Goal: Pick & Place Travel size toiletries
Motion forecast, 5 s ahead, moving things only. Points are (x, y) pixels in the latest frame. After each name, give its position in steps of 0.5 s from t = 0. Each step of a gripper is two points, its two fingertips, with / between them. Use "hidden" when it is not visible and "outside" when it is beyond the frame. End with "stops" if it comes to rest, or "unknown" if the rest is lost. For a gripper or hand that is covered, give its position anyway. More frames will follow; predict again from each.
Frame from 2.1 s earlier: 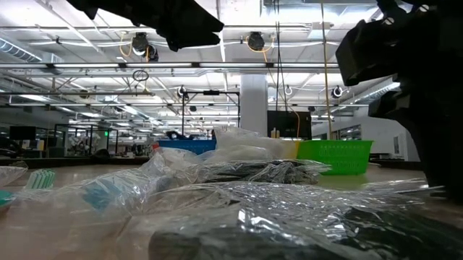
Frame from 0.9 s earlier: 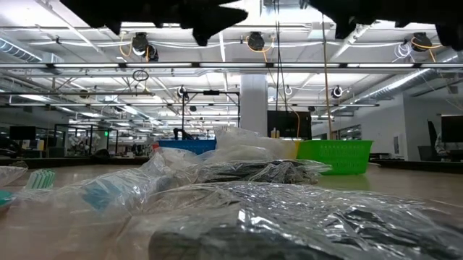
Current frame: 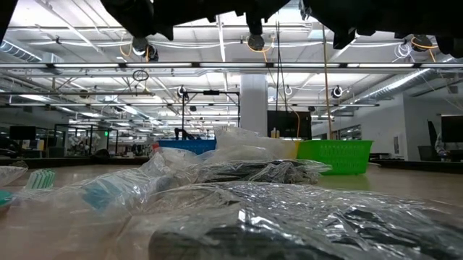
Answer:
small flat clear packet: hidden hidden hidden hidden (203, 78) (189, 100) (183, 118) hidden hidden hidden hidden
robot's left gripper: outside outside outside outside (211, 71)/(211, 71) (191, 103)/(192, 103) (185, 105)/(188, 104) (183, 106)/(193, 103) (211, 88)/(216, 83) (222, 53)/(226, 43) (218, 34)/(218, 22)
robot's right gripper: outside/(299, 3) (300, 1)/(299, 5) (300, 1)/(299, 6) (302, 17)/(301, 31) outside/(316, 19) outside/(316, 18) outside/(316, 18) outside/(316, 19) (319, 16)/(315, 34) (256, 118)/(258, 115) (253, 144)/(257, 143)

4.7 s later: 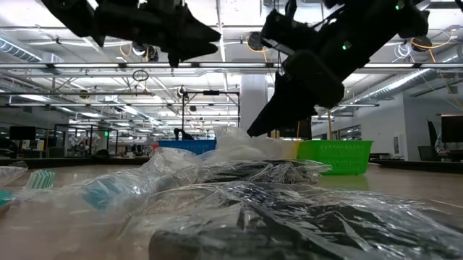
bag of cotton balls: (253, 149) (253, 152) (252, 124) (279, 9) (284, 1) (285, 1) (286, 2) (286, 3) (286, 4) (226, 38) hidden
robot's left gripper: (220, 48)/(222, 38) (217, 35)/(217, 23) (217, 35)/(217, 22) (215, 3)/outside (252, 1)/outside outside outside outside outside (234, 36)/(235, 36) (193, 115)/(194, 115)
robot's right gripper: (248, 129)/(253, 125) (260, 151)/(262, 149) (259, 116)/(259, 116) outside outside outside outside outside outside outside/(301, 21) (311, 3)/(301, 26)

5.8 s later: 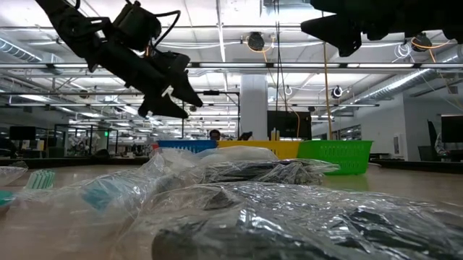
bag of white cotton pads: (237, 159) (237, 159) (240, 162) (242, 135) (258, 90) (270, 65) (271, 61) (248, 66) (205, 85) (195, 117) (191, 132)
black comb in clear wrapper: (262, 173) (262, 173) (260, 168) (285, 174) (295, 176) stops
black comb in crinkled plastic: (298, 227) (298, 227) (298, 227) (312, 230) (317, 231) stops
robot's left gripper: (191, 117)/(203, 106) (214, 79)/(224, 62) (219, 66)/(228, 48) (215, 73)/(224, 56) (216, 73)/(224, 55) (241, 64)/(250, 31) (254, 64)/(262, 36) (259, 44)/(259, 43) (205, 68)/(205, 68) (190, 111)/(190, 111) (196, 114)/(201, 111)
robot's right gripper: (311, 1)/(301, 25) (294, 100)/(290, 106) (269, 170)/(262, 165) (274, 163)/(272, 163) (278, 87)/(278, 87) (287, 64)/(287, 64) (286, 65)/(286, 65) (285, 66)/(285, 66) (289, 37)/(287, 49) (293, 46)/(291, 57) (288, 42)/(286, 53)

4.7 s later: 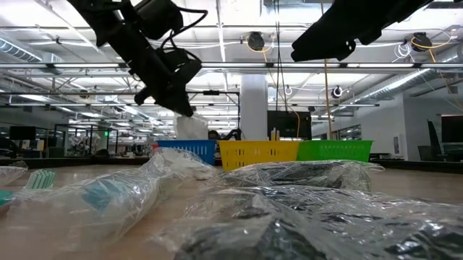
bag of cotton balls: (181, 164) (181, 164) (181, 164) (198, 137) (215, 109) (242, 79) (233, 72) (226, 63) (211, 84) (194, 113) (180, 135)
robot's left gripper: (193, 116)/(193, 116) (200, 111)/(211, 104) (194, 67)/(205, 46) (189, 73)/(198, 52) (188, 73)/(198, 52) (211, 93)/(225, 65) (222, 85)/(234, 54) (236, 67)/(240, 39) (221, 74)/(222, 73) (190, 125)/(191, 124) (191, 142)/(194, 141)
robot's right gripper: (293, 46)/(291, 57) (260, 32)/(257, 47) (193, 139)/(203, 134) (197, 176)/(204, 173) (215, 120)/(215, 120) (256, 83)/(256, 82) (252, 80)/(252, 79) (239, 69)/(240, 67) (238, 66)/(243, 64) (294, 68)/(298, 69) (310, 54)/(311, 63)

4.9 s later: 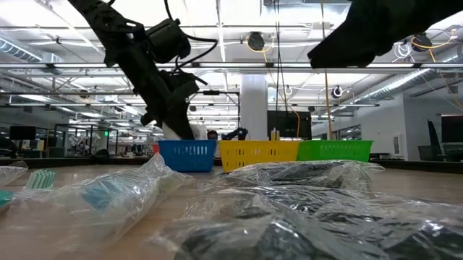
wrapped red and white toothbrush: (6, 176) (6, 176) (6, 176) (6, 176) hidden hidden (87, 9) (230, 74) (265, 114) (265, 127) (269, 141)
wrapped green and white toothbrush: (7, 196) (7, 196) (7, 196) (8, 197) (14, 197) (22, 200) (48, 211) stops
wrapped blue and white toothbrush: (109, 199) (109, 199) (109, 199) (109, 199) (109, 199) (110, 198) (119, 195) stops
robot's left gripper: (191, 142)/(193, 142) (196, 123)/(207, 114) (152, 86)/(146, 50) outside outside outside outside (228, 78)/(228, 78) (265, 116)/(265, 116) (260, 133)/(260, 133) (254, 133)/(259, 134)
robot's right gripper: (308, 57)/(309, 65) (310, 49)/(310, 59) (314, 46)/(311, 56) (314, 46)/(311, 55) (311, 41)/(309, 50) (310, 37)/(307, 46) (310, 40)/(308, 48) (319, 12)/(317, 22) (323, 14)/(320, 24) (327, 15)/(323, 25) (327, 18)/(324, 27)

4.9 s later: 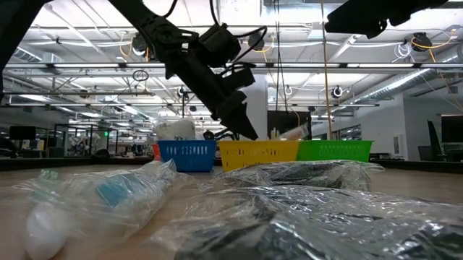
wrapped green and white toothbrush: (48, 211) (48, 211) (47, 211) (52, 207) (60, 186) (64, 157) (93, 172) (115, 178) (111, 145) (106, 112) (103, 85)
wrapped blue and white toothbrush: (119, 195) (119, 195) (119, 195) (123, 194) (139, 193) (159, 193) (159, 193) (161, 193) (171, 191) (180, 190) (188, 189)
black comb in crinkled plastic: (317, 231) (317, 231) (317, 231) (317, 231) (318, 231) (320, 231) (320, 231) (321, 231) (324, 232) (327, 232) (330, 233)
robot's left gripper: (253, 137)/(256, 139) (218, 91)/(215, 83) (105, 115)/(33, 100) (55, 221)/outside outside (117, 53)/(117, 52) (145, 70)/(141, 67) (118, 183)/(66, 193) (110, 200)/(60, 209) (89, 204)/(87, 204) (139, 55)/(138, 54)

